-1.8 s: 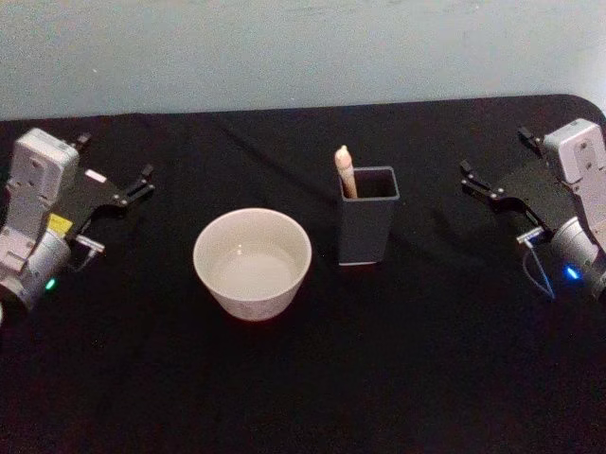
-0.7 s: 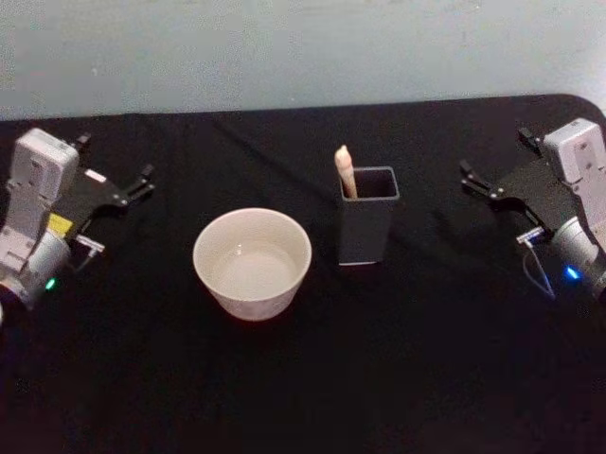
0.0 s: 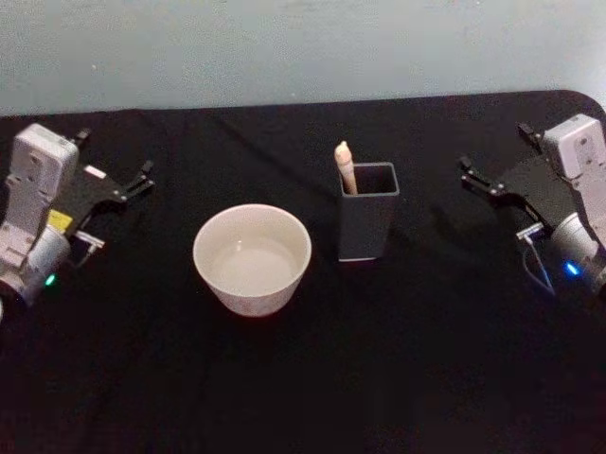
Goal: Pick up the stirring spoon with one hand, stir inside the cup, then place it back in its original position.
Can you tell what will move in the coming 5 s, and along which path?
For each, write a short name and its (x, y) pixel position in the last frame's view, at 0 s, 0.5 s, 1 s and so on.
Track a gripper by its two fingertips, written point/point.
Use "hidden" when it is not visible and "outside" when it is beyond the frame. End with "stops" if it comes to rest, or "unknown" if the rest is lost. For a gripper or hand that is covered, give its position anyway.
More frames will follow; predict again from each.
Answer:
metal spoon with cream handle: (352, 192) (352, 192) (352, 192) (352, 192) (352, 192) (352, 193) (353, 195) (354, 194) (355, 192) (356, 189) (356, 179)
robot's right gripper: (466, 159)/(522, 128) (465, 156)/(521, 125) (430, 144)/(483, 113) (379, 161)/(426, 125) (343, 168)/(387, 132) (325, 170)/(370, 135) (322, 172)/(366, 137) (326, 168)/(362, 140) (337, 160)/(352, 147) (341, 158)/(350, 150) (342, 150)/(351, 143)

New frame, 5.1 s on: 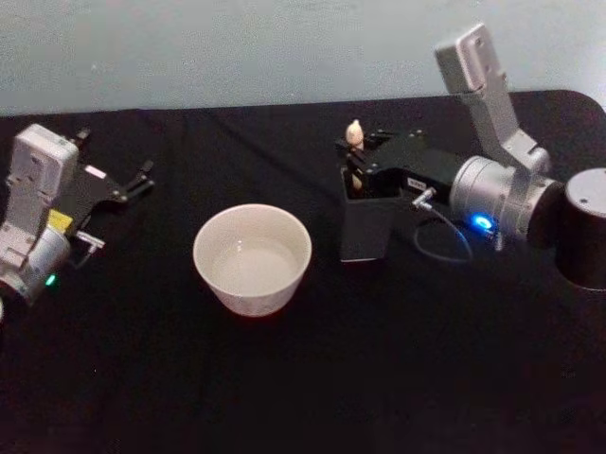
metal spoon with cream handle: (356, 174) (366, 129) (358, 101) (301, 136) (266, 178) (260, 196) (262, 205) (266, 212) (276, 222) (266, 238) (246, 235)
robot's right gripper: (343, 142)/(352, 135) (362, 82)/(373, 75) (357, 49)/(368, 43) (292, 91)/(303, 83) (254, 140)/(264, 131) (252, 160)/(262, 152) (252, 172)/(262, 164) (260, 172)/(270, 164) (271, 182)/(281, 174) (261, 205)/(271, 196) (233, 203)/(243, 193)

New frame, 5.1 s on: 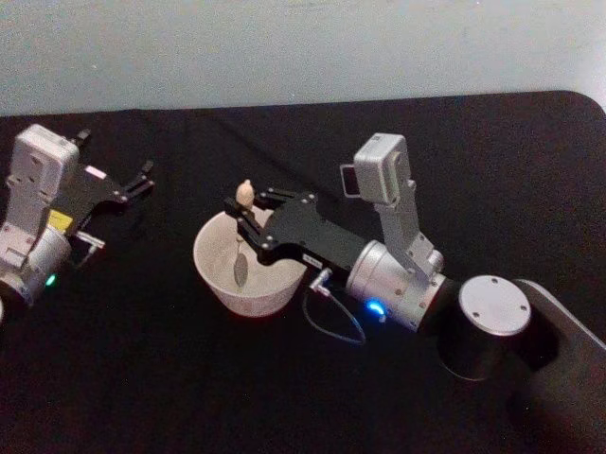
metal spoon with cream handle: (241, 234) (249, 213) (267, 210) (276, 225) (266, 235) (248, 224) (243, 213) (256, 209) (273, 220) (270, 240) (246, 241)
robot's right gripper: (231, 199)/(241, 190) (240, 178)/(250, 170) (259, 172)/(269, 164) (273, 188)/(282, 179) (253, 208)/(262, 198) (227, 195)/(237, 186) (232, 174)/(242, 165) (245, 169)/(256, 161) (266, 178)/(276, 169) (265, 204)/(274, 195) (235, 211)/(244, 201)

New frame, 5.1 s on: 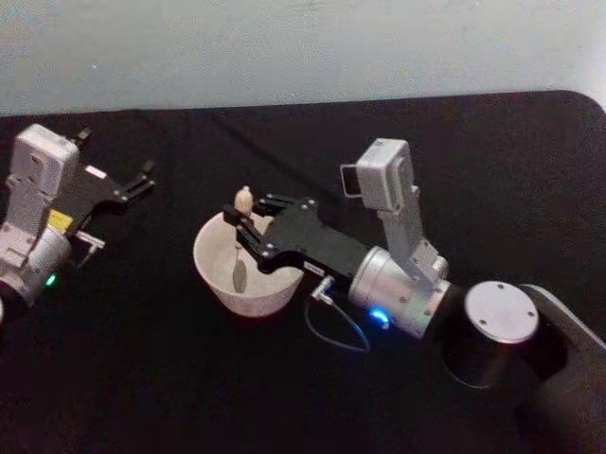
metal spoon with cream handle: (241, 240) (249, 221) (257, 202) (265, 183) (312, 117) (365, 100) (378, 123) (371, 152) (364, 189) (363, 195) (362, 201)
robot's right gripper: (230, 207)/(240, 197) (226, 181)/(236, 172) (245, 170)/(255, 162) (258, 144)/(269, 136) (310, 65)/(323, 58) (371, 55)/(385, 48) (378, 78)/(391, 71) (369, 112)/(382, 106) (361, 152)/(373, 145) (357, 163)/(369, 157) (356, 163)/(370, 156)

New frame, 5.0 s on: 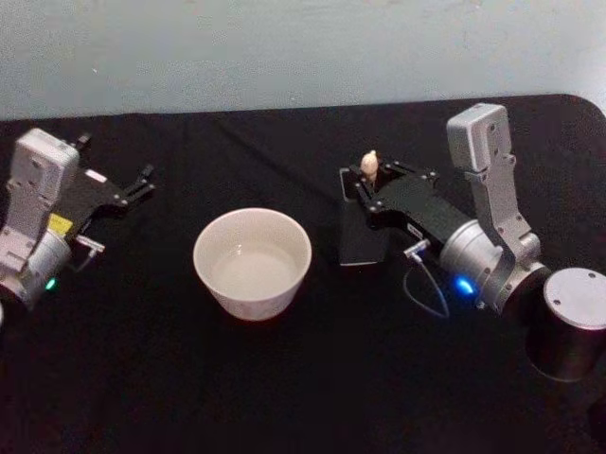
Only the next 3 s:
metal spoon with cream handle: (362, 201) (356, 196) stops
robot's right gripper: (356, 163)/(370, 156) (343, 168)/(380, 147) (336, 172)/(389, 143) (393, 85)/(454, 67) (411, 160)/(466, 142) (409, 181)/(463, 162) (409, 179)/(463, 160)

